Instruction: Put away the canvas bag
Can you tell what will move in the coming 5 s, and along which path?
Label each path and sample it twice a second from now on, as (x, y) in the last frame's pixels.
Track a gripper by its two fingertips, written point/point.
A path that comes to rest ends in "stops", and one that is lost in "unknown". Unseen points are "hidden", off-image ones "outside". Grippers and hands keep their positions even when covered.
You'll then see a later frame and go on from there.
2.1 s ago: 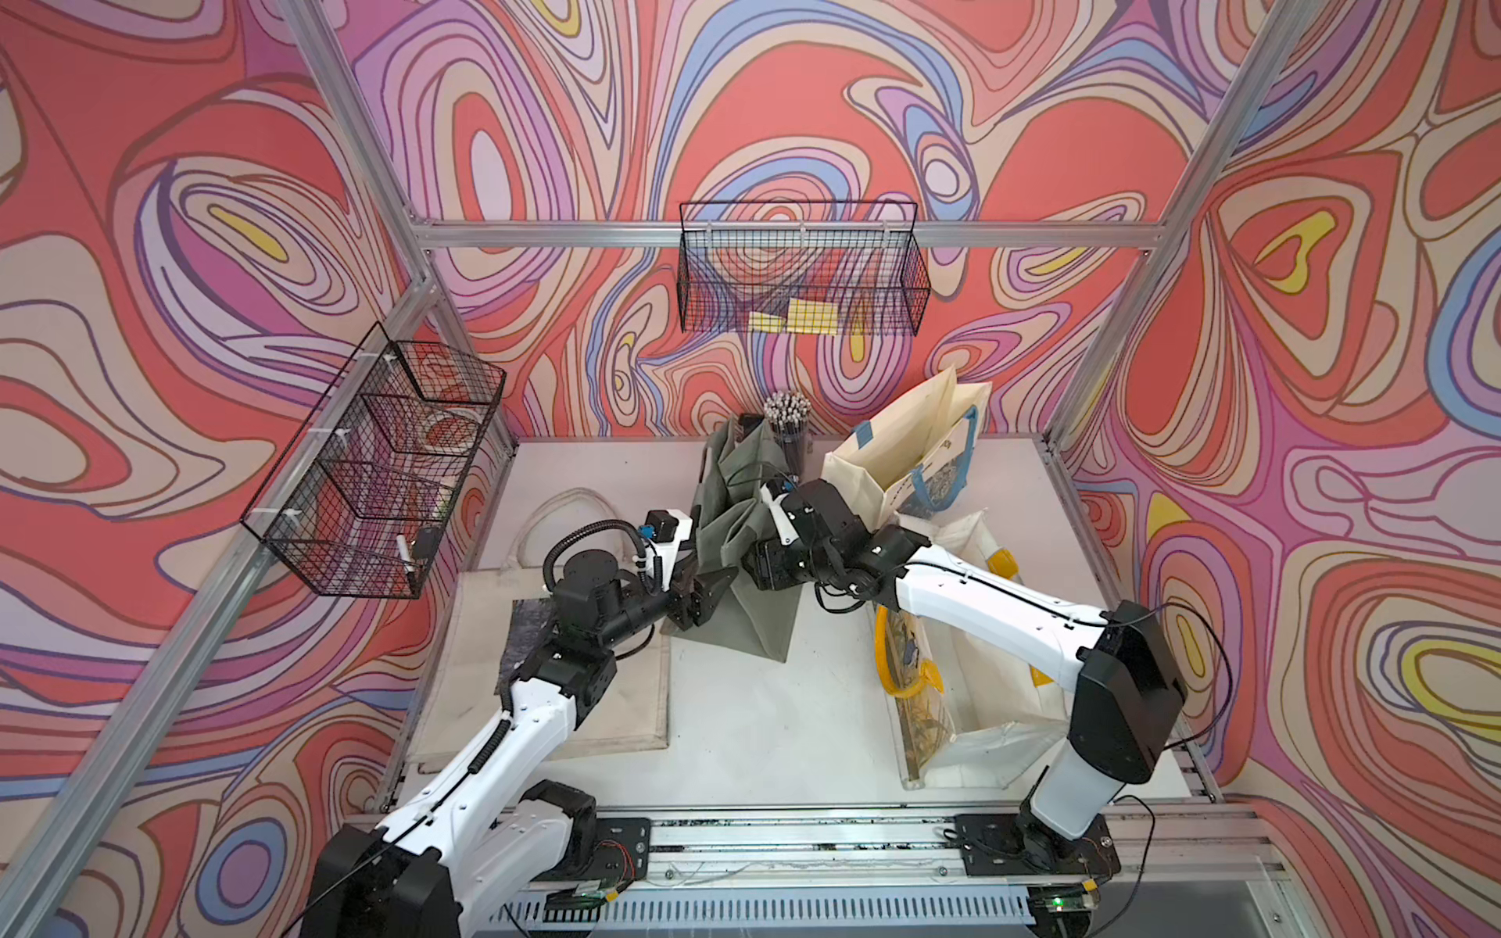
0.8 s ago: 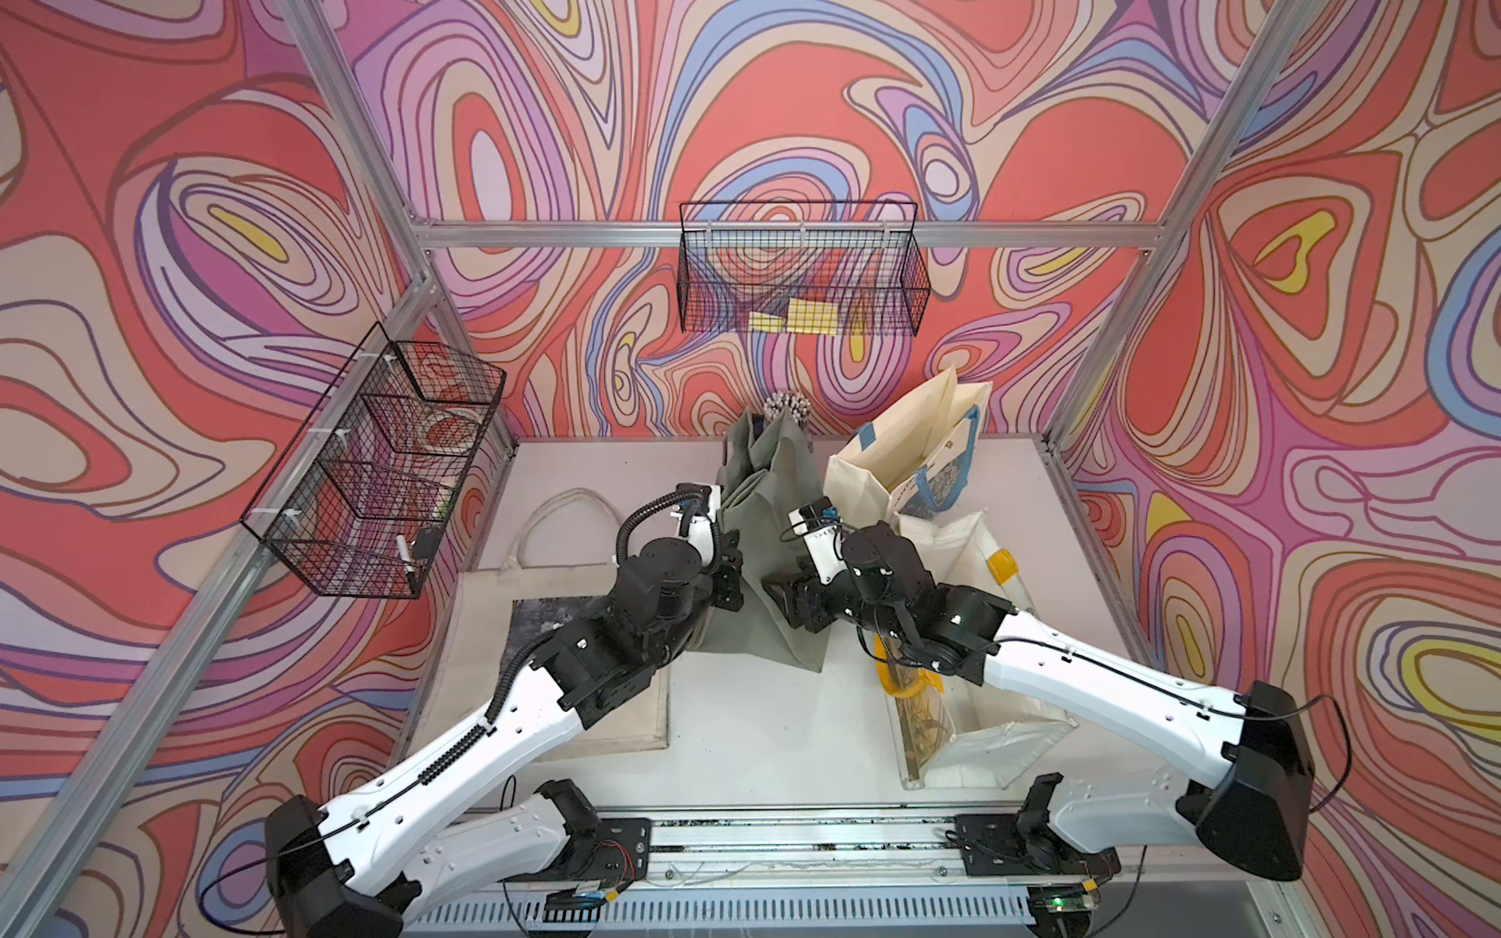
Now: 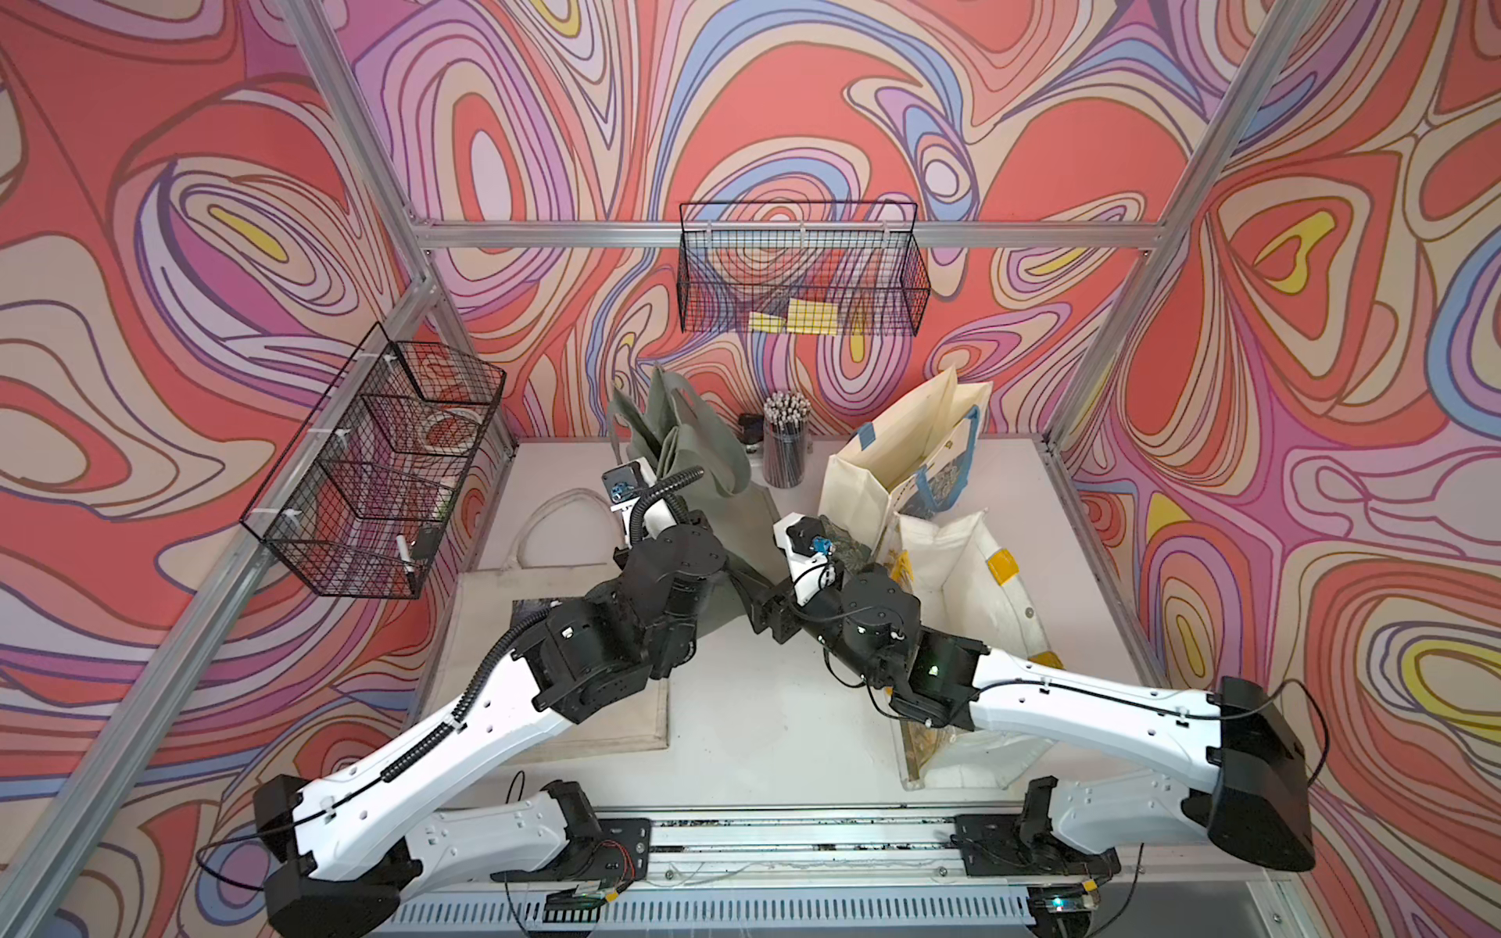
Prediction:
olive green canvas bag: (706, 499) (690, 497) (683, 497) (681, 497) (677, 495) (668, 488) (665, 490) (683, 524) (702, 564) (714, 599) (718, 617)
robot's left gripper: (678, 501)/(682, 500) (670, 496)/(673, 494) (669, 494)/(672, 492) (670, 495)/(673, 494) (672, 496)/(675, 494) (662, 487)/(665, 485) (655, 489)/(658, 488) (612, 497)/(674, 499) (685, 546)/(721, 603) (707, 566)/(723, 630) (702, 550)/(721, 609)
robot's right gripper: (730, 571)/(775, 540) (712, 570)/(748, 545) (691, 582)/(734, 545) (658, 572)/(716, 530) (674, 556)/(730, 536) (691, 566)/(712, 557) (715, 563)/(720, 561) (751, 576)/(754, 572) (768, 588)/(770, 584) (777, 604)/(779, 600) (782, 616)/(784, 611)

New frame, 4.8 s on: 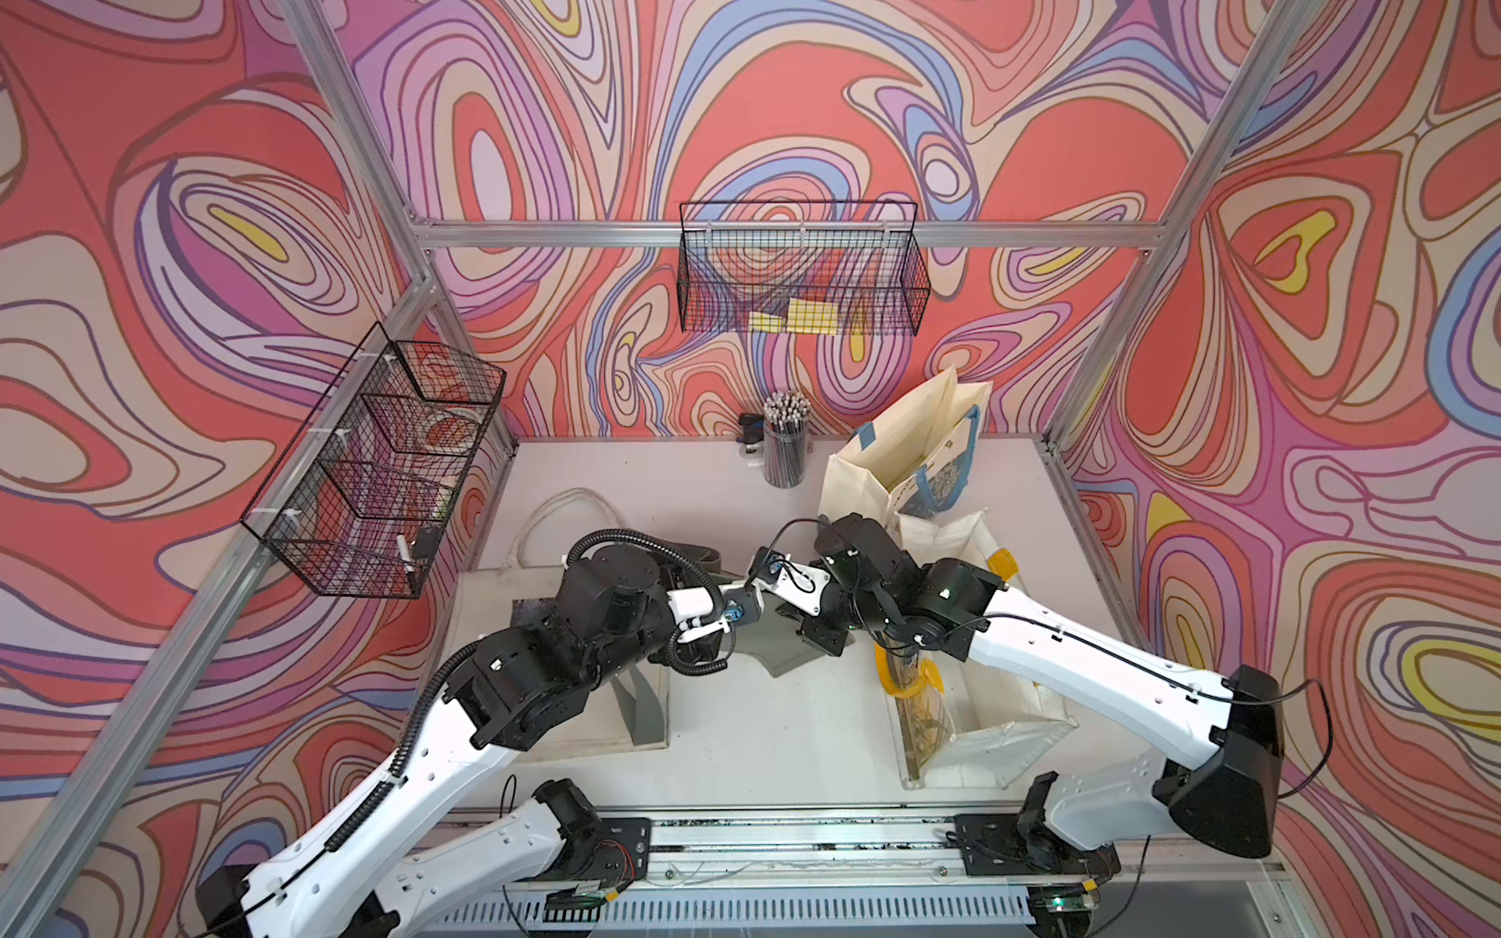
olive green canvas bag: (715, 612) (724, 628) (725, 638) (723, 645) (721, 651) (728, 644) (731, 646) (732, 643) (733, 640) (740, 635) (746, 630)
robot's left gripper: (707, 553)/(724, 615) (708, 567)/(720, 604) (708, 604)/(709, 608) (688, 611)/(689, 615) (690, 608)/(691, 613) (727, 572)/(740, 630) (743, 568)/(756, 610) (747, 593)/(748, 597) (729, 590)/(730, 593) (723, 584)/(725, 588) (769, 560)/(781, 605)
robot's right gripper: (780, 610)/(782, 605) (781, 621)/(782, 616) (781, 624)/(782, 620) (786, 642)/(794, 616) (798, 631)/(799, 627) (808, 618)/(809, 614) (809, 621)/(811, 617) (804, 624)/(808, 608) (811, 614)/(818, 587) (807, 589)/(808, 586) (814, 588)/(815, 585)

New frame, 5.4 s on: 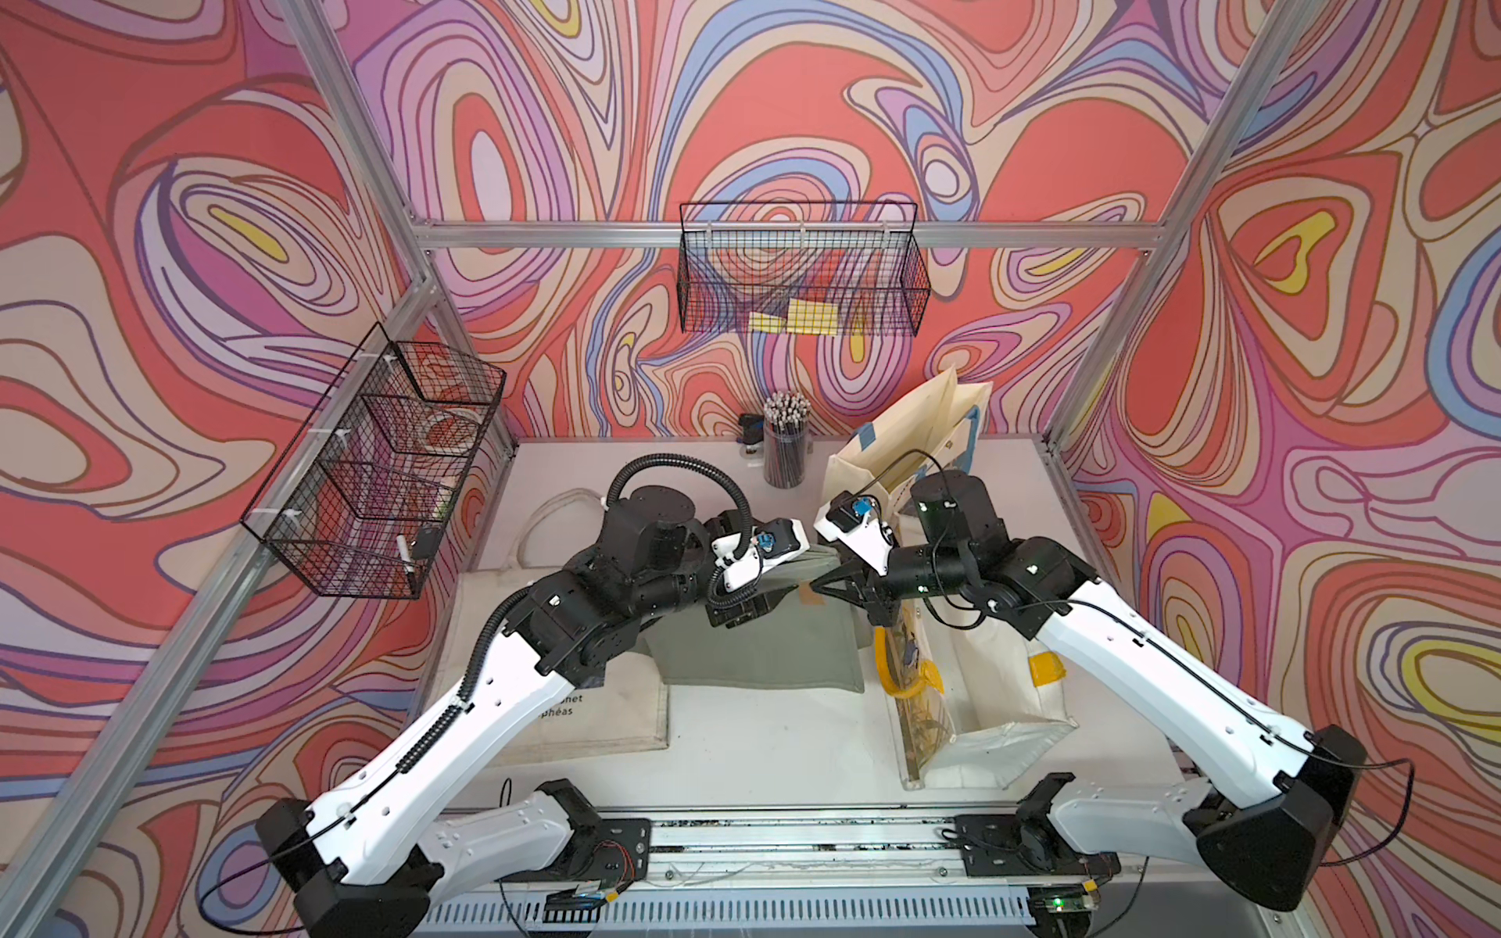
olive green canvas bag: (750, 626) (756, 611) (758, 601) (755, 602) (748, 598) (740, 581) (744, 562) (760, 551) stops
robot's left gripper: (776, 531)/(795, 585) (782, 528)/(801, 584) (799, 557)/(800, 561) (777, 560)/(778, 566) (753, 543)/(755, 548) (743, 524)/(745, 530) (714, 477)/(746, 546) (763, 472)/(779, 550) (776, 476)/(782, 532) (773, 501)/(773, 507) (751, 505)/(752, 511)
robot's right gripper: (814, 584)/(815, 581) (816, 585)/(817, 582) (818, 572)/(820, 568) (813, 604)/(820, 582) (811, 616)/(817, 597) (812, 610)/(813, 607) (837, 566)/(838, 563) (850, 561)/(851, 559) (855, 552)/(856, 549) (856, 552)/(857, 549) (828, 585)/(836, 566)

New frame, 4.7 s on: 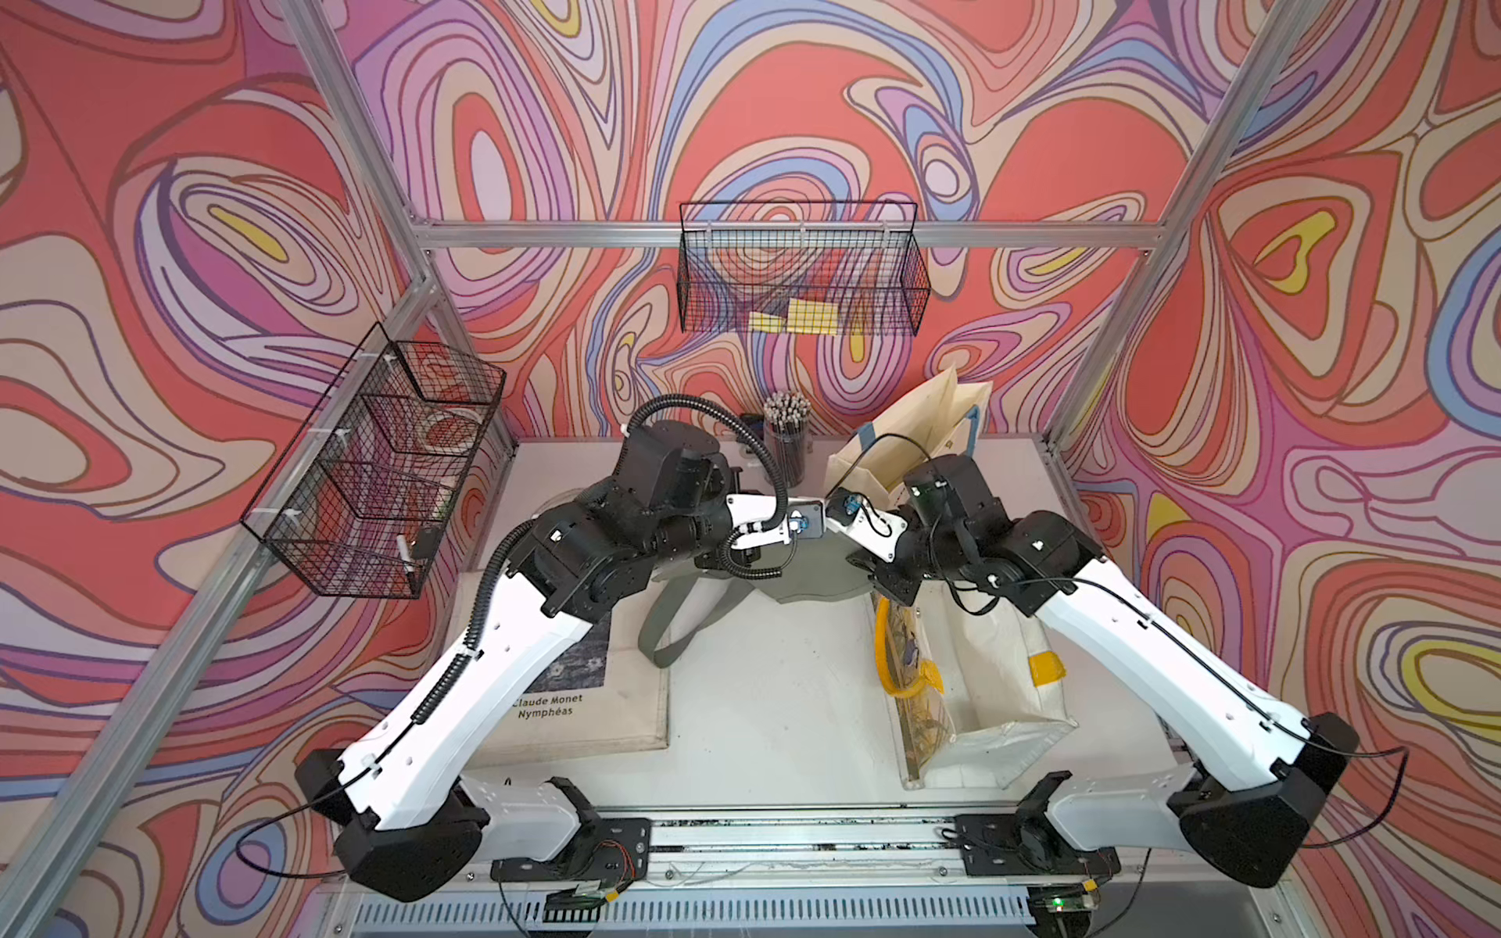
olive green canvas bag: (758, 546) (755, 551) (755, 549) (774, 563) (774, 562) (774, 561) (776, 565) (779, 570) (779, 572) (758, 568) (737, 560)
robot's left gripper: (772, 501)/(772, 507) (743, 502)/(744, 508) (738, 480)/(751, 534) (782, 480)/(789, 541) (786, 513)/(786, 516) (746, 510)/(747, 514) (735, 509)/(737, 512) (779, 488)/(792, 550) (812, 522)/(813, 524) (792, 521)/(793, 524) (759, 513)/(759, 516)
robot's right gripper: (850, 560)/(853, 554) (822, 580)/(830, 561) (829, 551)/(830, 547) (847, 554)/(848, 551) (845, 551)/(847, 548) (824, 576)/(835, 544) (821, 552)/(823, 549) (820, 546)/(821, 542) (823, 554)/(826, 543) (826, 577)/(837, 552) (808, 555)/(809, 553)

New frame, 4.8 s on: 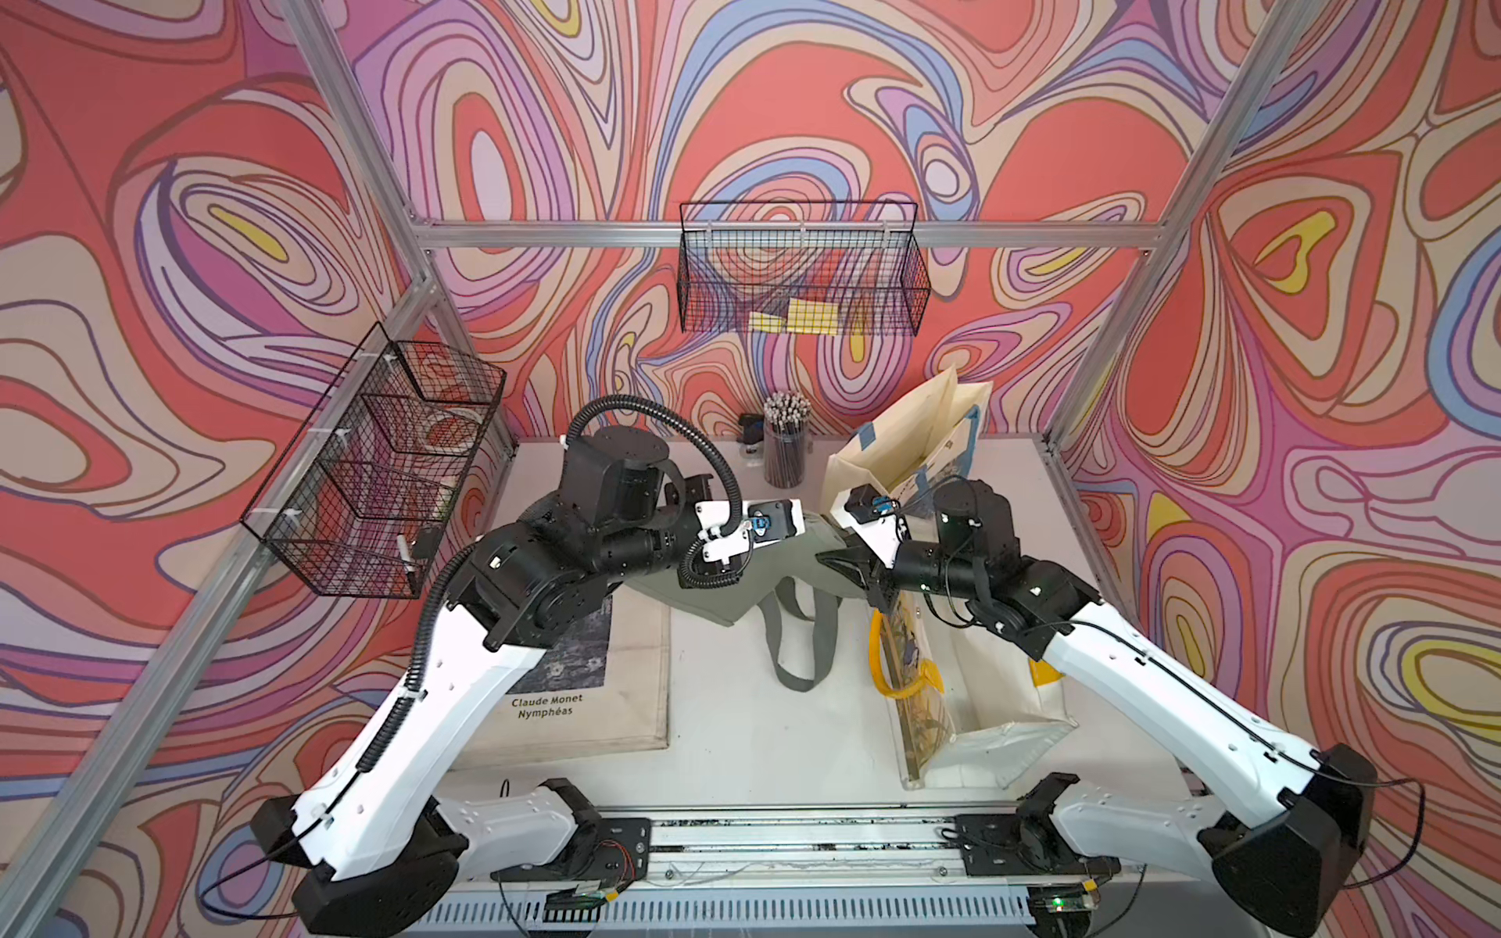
olive green canvas bag: (746, 565) (725, 553) (690, 535) (734, 582) (734, 595) (732, 619) (727, 624) (734, 627) (742, 628) (738, 626) (713, 615)
robot's left gripper: (770, 517)/(770, 520) (742, 498)/(743, 502) (714, 486)/(716, 492) (650, 463)/(683, 515) (593, 501)/(661, 523) (630, 579)/(684, 566) (649, 608)/(698, 589) (657, 621)/(703, 599) (665, 620)/(692, 607) (688, 607)/(689, 606) (674, 552)/(676, 551)
robot's right gripper: (819, 556)/(822, 551) (794, 564)/(797, 558) (749, 507)/(750, 505) (728, 500)/(730, 499) (736, 520)/(737, 518) (748, 538)/(749, 536) (756, 544)/(760, 534) (775, 559)/(779, 540) (805, 575)/(807, 558) (811, 569)/(812, 565) (812, 533)/(813, 532)

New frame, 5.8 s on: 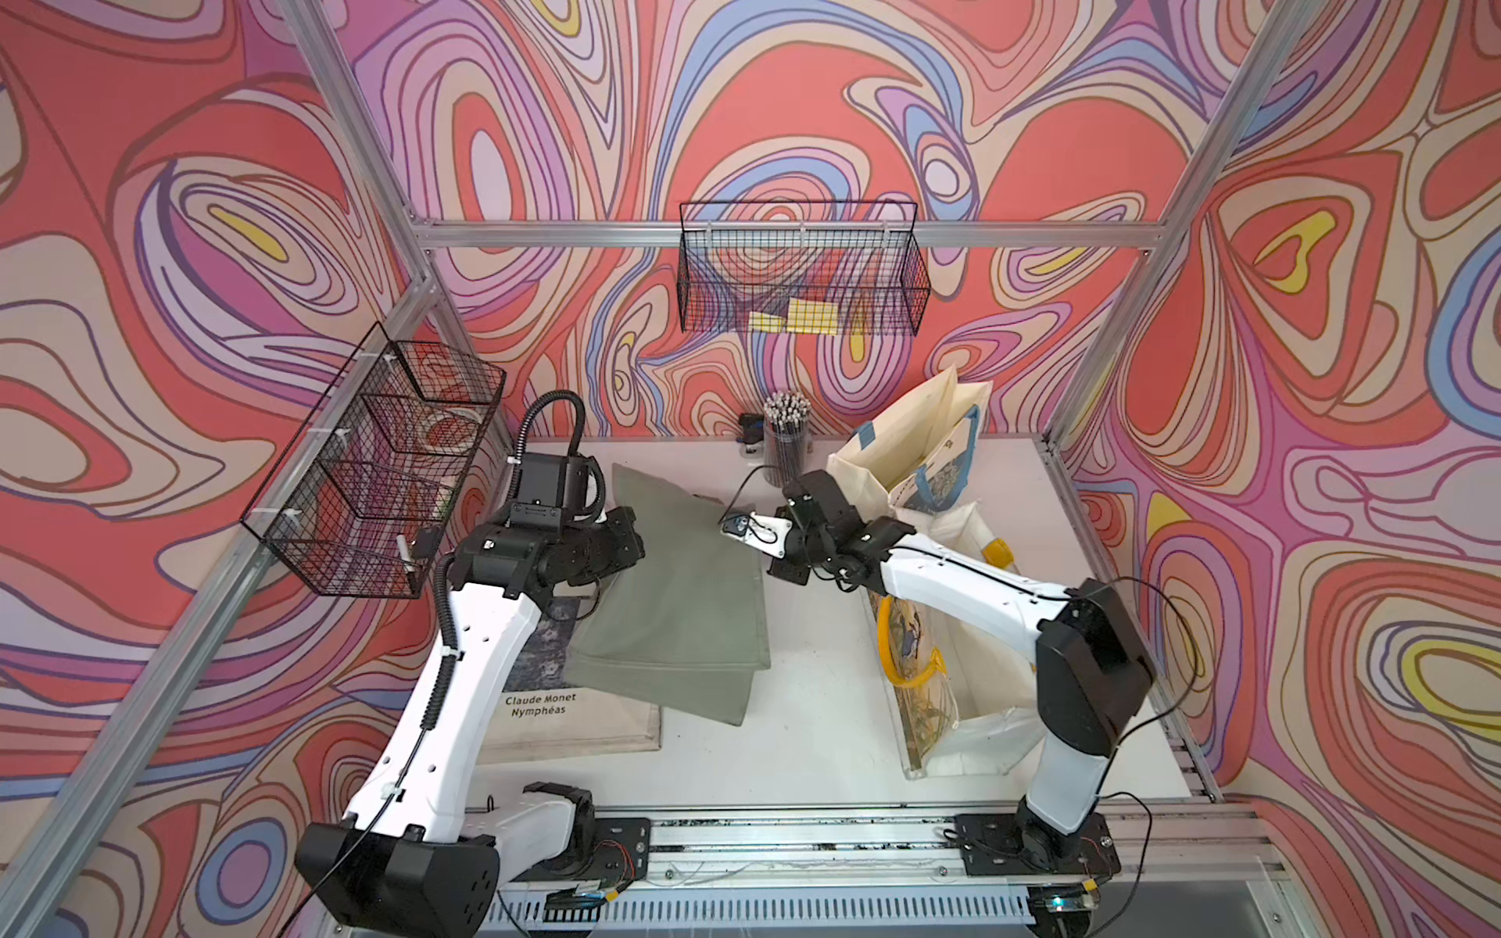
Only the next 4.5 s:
olive green canvas bag: (673, 598) (623, 616) (589, 634) (578, 651) stops
robot's left gripper: (637, 542)/(639, 542) (564, 570)/(566, 569) (539, 583)/(541, 582) (498, 591)/(531, 583) (597, 635)/(622, 621) (624, 649)/(648, 635) (688, 560)/(719, 561) (811, 537)/(846, 557) (872, 564)/(905, 588) (896, 592)/(924, 616)
robot's right gripper: (759, 544)/(759, 543) (713, 562)/(713, 562) (686, 589)/(686, 588) (669, 614)/(669, 614) (685, 604)/(686, 603) (726, 557)/(728, 555) (815, 509)/(846, 494) (975, 531)/(1029, 530) (963, 558)/(1013, 562) (942, 566)/(987, 572)

